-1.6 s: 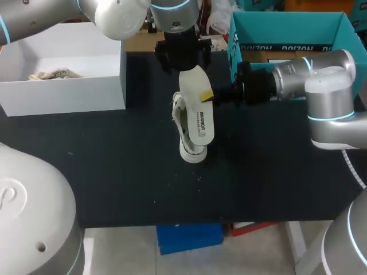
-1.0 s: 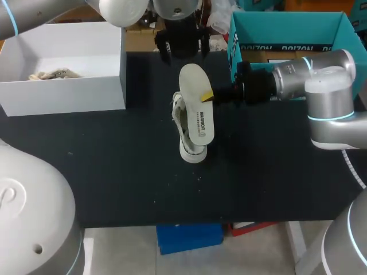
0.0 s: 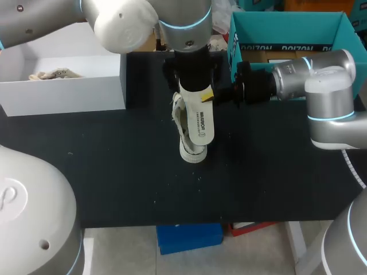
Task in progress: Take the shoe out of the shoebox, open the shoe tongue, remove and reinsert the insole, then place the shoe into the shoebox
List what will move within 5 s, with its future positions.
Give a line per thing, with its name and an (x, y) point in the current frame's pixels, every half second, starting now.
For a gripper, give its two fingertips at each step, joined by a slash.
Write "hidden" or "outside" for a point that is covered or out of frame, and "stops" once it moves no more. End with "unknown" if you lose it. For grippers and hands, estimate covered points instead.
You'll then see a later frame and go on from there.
robot's left gripper: (215, 81)/(184, 87) (219, 102)/(186, 108) (219, 104)/(187, 113) (195, 111)/(167, 121) (190, 108)/(165, 121) (186, 102)/(167, 119) (185, 97)/(175, 116) (186, 95)/(178, 113) (189, 97)/(184, 111) (197, 97)/(195, 103) (200, 96)/(199, 99)

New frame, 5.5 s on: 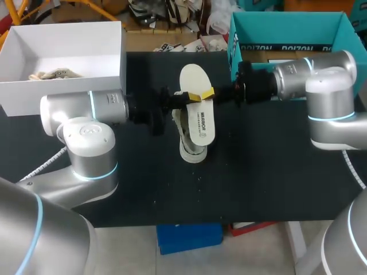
white insole with blue underside: (198, 105) (194, 121) (182, 142) (172, 155) (172, 155) (176, 151) (181, 147) (185, 144) (188, 141) (190, 138) (192, 136)
robot's left gripper: (201, 97)/(201, 98) (198, 111)/(198, 113) (187, 136)/(186, 137) (177, 148)/(176, 149) (176, 151)/(175, 152) (178, 155)/(177, 156) (185, 144)/(184, 146) (191, 139)/(190, 140) (192, 137)/(191, 138) (193, 134)/(192, 135) (195, 130)/(194, 131)
robot's right gripper: (201, 98)/(201, 100) (217, 98)/(222, 113) (239, 104)/(248, 122) (259, 109)/(272, 127) (272, 108)/(287, 126) (277, 110)/(292, 128) stops

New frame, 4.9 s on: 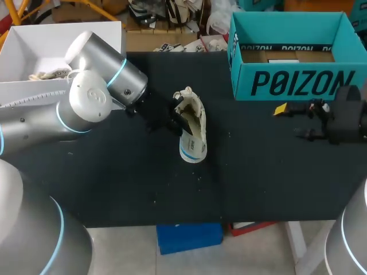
white insole with blue underside: (192, 137) (193, 133) (195, 131) (196, 129) (193, 132) (192, 134) (192, 134) (194, 131) (194, 129) stops
robot's left gripper: (194, 131)/(193, 132) (195, 126)/(194, 127) (197, 122)/(196, 123) (198, 122)/(197, 123) (205, 118)/(194, 126) (204, 120)/(185, 133) (193, 134)/(191, 135) (195, 133)/(194, 134) (194, 129)/(193, 130) (194, 127)/(193, 127) (199, 122)/(194, 126)

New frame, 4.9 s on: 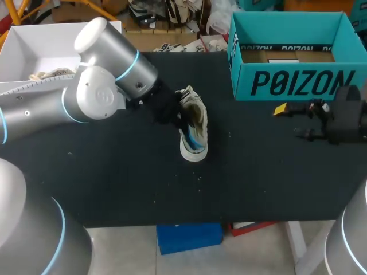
robot's left gripper: (196, 123)/(194, 125) (201, 126)/(195, 131) (197, 132)/(196, 133) (196, 129)/(195, 130) (197, 133)/(196, 134) (203, 133)/(194, 140) (191, 133)/(191, 133) (191, 138)/(191, 138) (197, 141)/(197, 141) (199, 134)/(199, 134) (205, 140)/(205, 140)

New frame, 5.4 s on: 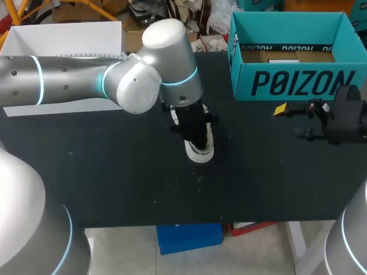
white insole with blue underside: (194, 128) (194, 128) (194, 128) (194, 128) (194, 128) (194, 128) (194, 127) (194, 127) (192, 111) (189, 85) (146, 56)
white canvas sneaker: (193, 124) (193, 124) (193, 124) (193, 124) (193, 124) (193, 124) (192, 124) (192, 123) (190, 107) (186, 82) (143, 54)
robot's left gripper: (206, 145)/(206, 145) (205, 136)/(205, 136) (197, 118)/(186, 122) (183, 109)/(169, 115) (184, 109)/(165, 116) (186, 114)/(169, 119) (188, 122)/(172, 127) (185, 123)/(183, 124) (184, 108)/(183, 108) (177, 80)/(176, 81) (135, 56)/(134, 57)

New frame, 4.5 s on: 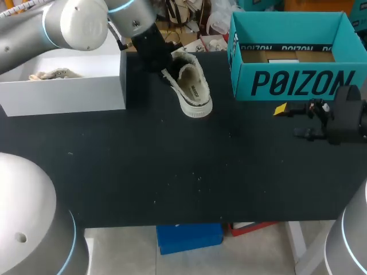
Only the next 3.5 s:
white insole with blue underside: (189, 85) (146, 56) (103, 44) (77, 36) (62, 30) (47, 26) (54, 37) (61, 48)
white canvas sneaker: (186, 82) (143, 54) (101, 41) (74, 33) (59, 28) (45, 25) (52, 36) (59, 47)
robot's left gripper: (177, 80)/(176, 81) (135, 56)/(134, 57) (80, 44)/(80, 45) (74, 44)/(73, 46) (47, 36)/(47, 37) (43, 32)/(43, 33) (53, 42)/(53, 43) (60, 53)/(60, 54)

